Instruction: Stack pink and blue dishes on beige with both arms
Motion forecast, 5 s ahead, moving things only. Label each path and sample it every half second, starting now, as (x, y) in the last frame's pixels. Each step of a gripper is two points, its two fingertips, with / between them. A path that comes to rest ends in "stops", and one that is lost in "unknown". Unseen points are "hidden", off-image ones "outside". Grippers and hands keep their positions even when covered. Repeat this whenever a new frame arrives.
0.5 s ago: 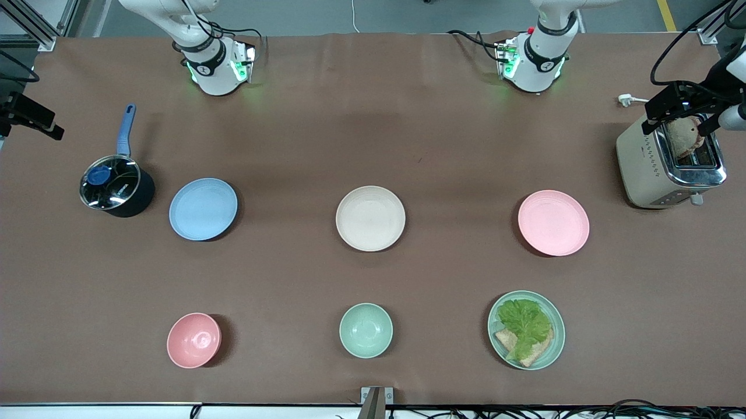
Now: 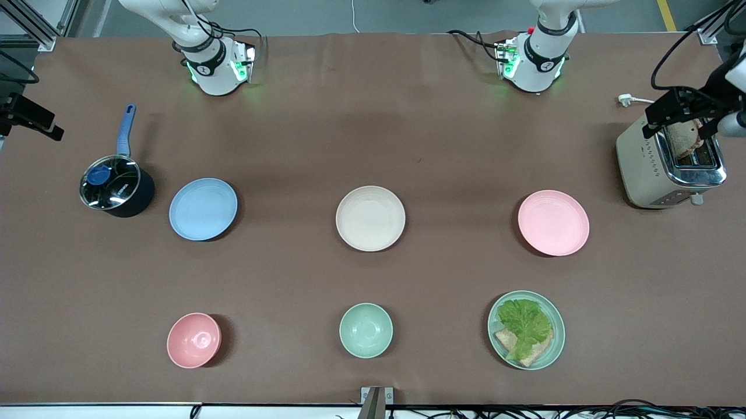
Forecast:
pink plate: (554, 222) (554, 222) (554, 222) (554, 223) (553, 225) (525, 226) (475, 228) (421, 223) (384, 213) (370, 211) (371, 213)
blue plate: (203, 210) (203, 210) (203, 210) (203, 210) (203, 210) (203, 209) (204, 208) (194, 205) (196, 204) (272, 212) (327, 213)
robot's left gripper: (647, 135)/(698, 136) (651, 188)/(692, 193) (618, 221)/(645, 234) (592, 231)/(605, 239) (579, 235)/(585, 238) (577, 240)/(579, 241) (523, 232)/(525, 232) (441, 219)/(443, 219) (413, 211)/(414, 211) (397, 209)/(403, 208) (424, 239)/(454, 236)
robot's right gripper: (10, 132)/(59, 136) (11, 133)/(59, 137) (67, 172)/(107, 175) (127, 213)/(160, 210) (150, 225)/(173, 216) (167, 222)/(185, 214) (178, 218)/(179, 217) (153, 211)/(154, 210) (162, 207)/(163, 206) (241, 212)/(242, 212) (292, 209)/(294, 210)

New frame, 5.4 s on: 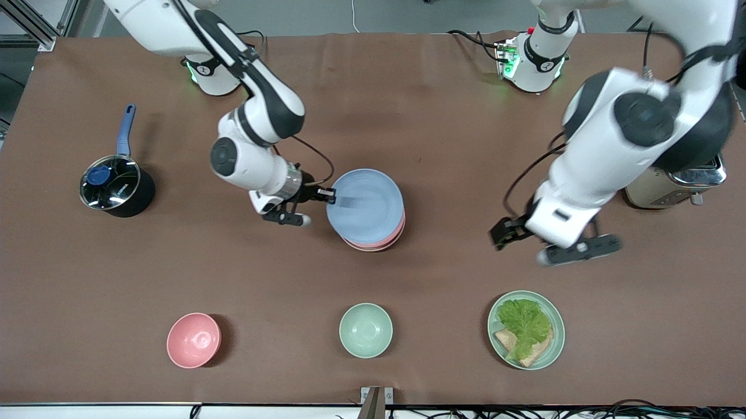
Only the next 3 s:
robot's left gripper: (499, 246)/(540, 238) (582, 193)/(635, 191) (626, 136)/(679, 135) (617, 138)/(669, 137) (612, 134)/(663, 134) (610, 129)/(661, 130) (622, 125)/(674, 126)
robot's right gripper: (332, 201)/(333, 201) (337, 201)/(338, 201) (334, 201)/(340, 202) (314, 203)/(338, 204) (181, 181)/(219, 187) (43, 161)/(85, 173) (7, 150)/(53, 160)

